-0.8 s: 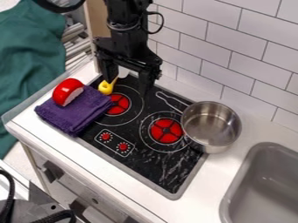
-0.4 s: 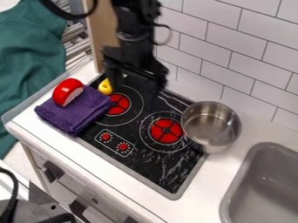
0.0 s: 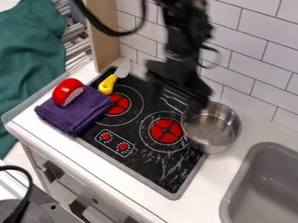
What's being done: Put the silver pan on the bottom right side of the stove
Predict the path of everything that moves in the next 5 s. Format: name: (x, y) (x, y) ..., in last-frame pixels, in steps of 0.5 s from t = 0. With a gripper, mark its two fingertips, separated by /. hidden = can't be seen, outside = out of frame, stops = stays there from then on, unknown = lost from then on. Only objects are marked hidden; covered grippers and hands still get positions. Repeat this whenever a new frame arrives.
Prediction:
silver pan: (210, 126) (210, 126) (210, 126) (201, 125) (190, 128) (175, 128) (162, 136) (154, 145) (157, 150) (160, 156) (163, 162)
black robot gripper: (153, 104)/(191, 119) (176, 123)/(211, 138) (200, 141)/(231, 157) (203, 148)/(219, 159) (204, 149)/(212, 156) (191, 144)/(197, 150) (178, 152)/(184, 158) (166, 160)/(175, 166) (156, 148)/(173, 161) (146, 136)/(171, 157) (136, 124)/(169, 152)

